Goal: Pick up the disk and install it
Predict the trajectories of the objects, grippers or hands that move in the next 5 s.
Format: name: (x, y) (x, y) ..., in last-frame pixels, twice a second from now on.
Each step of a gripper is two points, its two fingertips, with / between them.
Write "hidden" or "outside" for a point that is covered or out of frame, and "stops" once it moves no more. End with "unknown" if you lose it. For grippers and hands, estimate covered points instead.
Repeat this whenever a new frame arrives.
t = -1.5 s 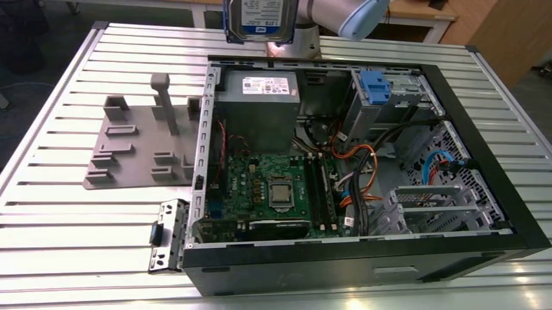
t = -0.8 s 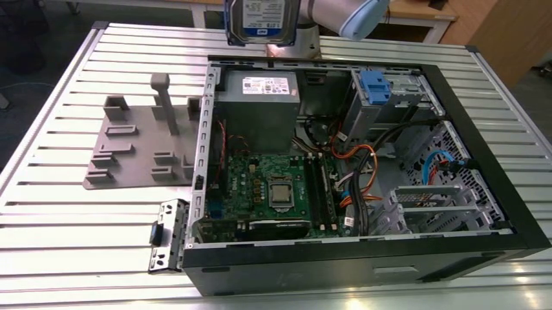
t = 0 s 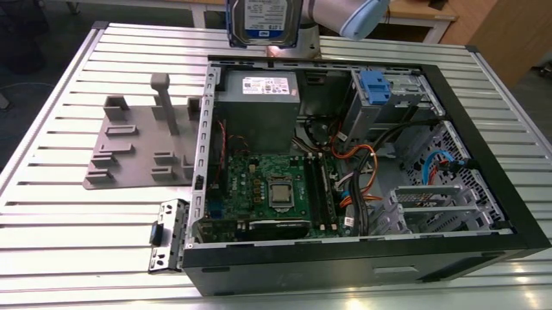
hard disk in blue caddy: (265, 15) (267, 16) (270, 17) (273, 18) (275, 18) (277, 19) (279, 19) (282, 20) (284, 20) (287, 20) (289, 21)

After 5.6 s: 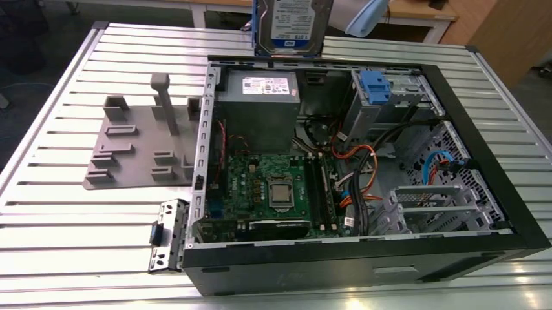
hard disk in blue caddy: (292, 21) (295, 21) (297, 22) (299, 22) (301, 22) (303, 22) (305, 22) (308, 23) (311, 24) (314, 25) (315, 26)
gripper: outside outside outside outside outside outside outside outside outside outside outside/(313, 2)

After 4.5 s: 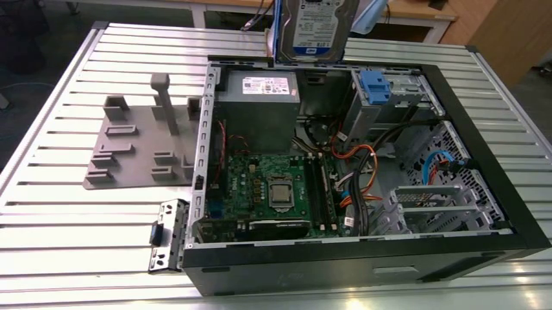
hard disk in blue caddy: (314, 25) (315, 26) (316, 27) (317, 28) (318, 30) (319, 31) (320, 32) (321, 34) stops
gripper: outside outside/(313, 2) outside/(314, 5) outside/(315, 7) outside/(316, 10) (313, 1)/(316, 12) (313, 3)/(317, 15) (314, 5)/(318, 17) (315, 7)/(318, 19) stops

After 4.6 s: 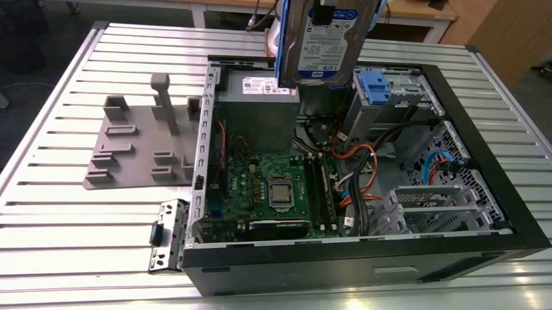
hard disk in blue caddy: (323, 36) (323, 37) (324, 38) (324, 39) (325, 40) (326, 41) (327, 42) (327, 43) (329, 45) stops
gripper: (315, 9)/(319, 21) (316, 11)/(320, 23) (316, 12)/(320, 25) (317, 14)/(321, 26) (318, 16)/(322, 28) (318, 18)/(322, 30) (319, 19)/(323, 32) (319, 21)/(324, 34) (320, 23)/(324, 36) stops

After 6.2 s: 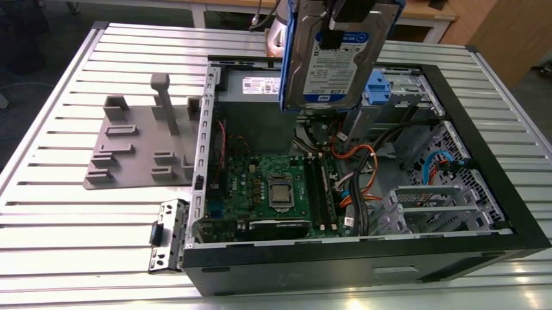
hard disk in blue caddy: (333, 51) (334, 52) (334, 53) (336, 55) (336, 56) (337, 58) (337, 59) (338, 60) (339, 62) stops
gripper: (323, 31)/(327, 45) (323, 32)/(328, 47) (324, 34)/(329, 48) (324, 36)/(329, 50) (325, 38)/(330, 52) (326, 39)/(331, 54) (326, 41)/(331, 56) (327, 43)/(332, 58) (327, 45)/(332, 60) stops

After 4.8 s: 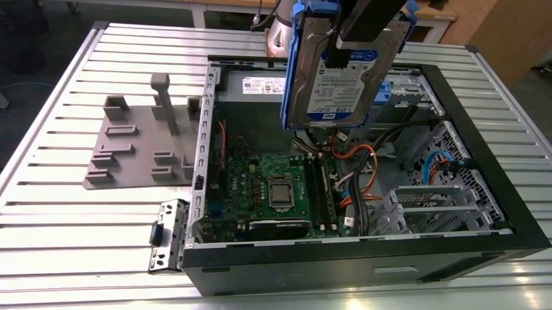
hard disk in blue caddy: (341, 65) (341, 67) (342, 68) (342, 71) (343, 73) (344, 75) (345, 77) (346, 80) (347, 82) (348, 84) (348, 86)
gripper: (328, 48)/(334, 63) (329, 49)/(334, 65) (329, 51)/(335, 67) (330, 53)/(336, 69) (331, 55)/(336, 71) (331, 57)/(337, 74) (332, 59)/(338, 76) (333, 62)/(339, 79) (333, 64)/(339, 81) (334, 66)/(340, 83) (335, 68)/(341, 86)

